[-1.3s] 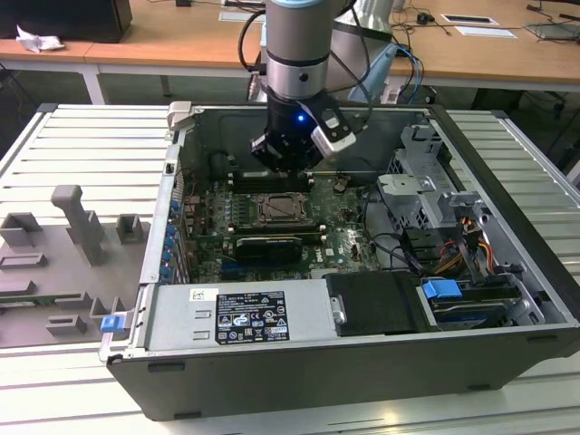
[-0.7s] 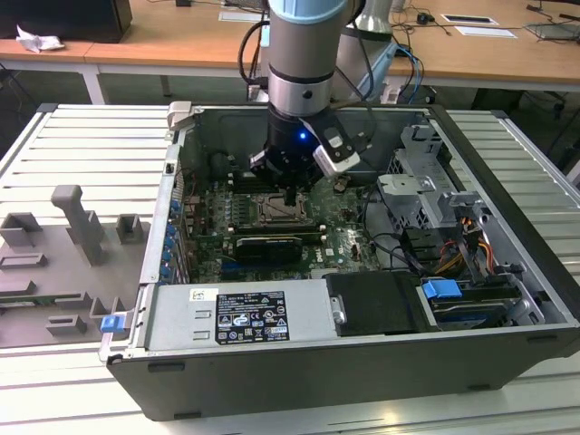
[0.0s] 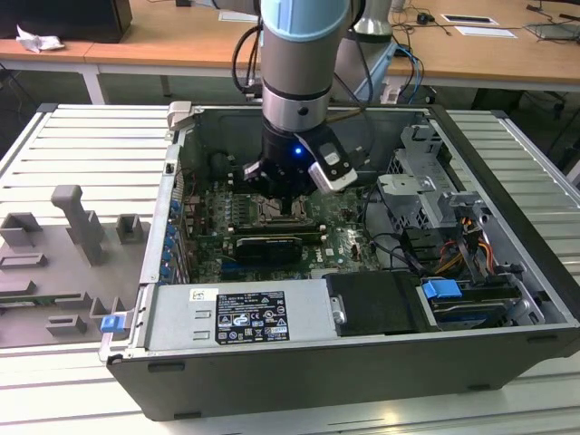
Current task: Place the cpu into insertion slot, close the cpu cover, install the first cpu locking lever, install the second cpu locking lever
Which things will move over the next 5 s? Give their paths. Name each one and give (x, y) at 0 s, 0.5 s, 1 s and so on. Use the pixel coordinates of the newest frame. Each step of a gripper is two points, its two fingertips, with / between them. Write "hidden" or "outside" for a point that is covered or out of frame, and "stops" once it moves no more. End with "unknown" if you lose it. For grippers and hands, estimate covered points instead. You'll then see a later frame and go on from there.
gripper: (286, 215)/(285, 215) (274, 216)/(273, 216) (271, 220)/(271, 220) (269, 221)/(269, 221) (265, 221)/(265, 222) (263, 221)/(263, 221) stops

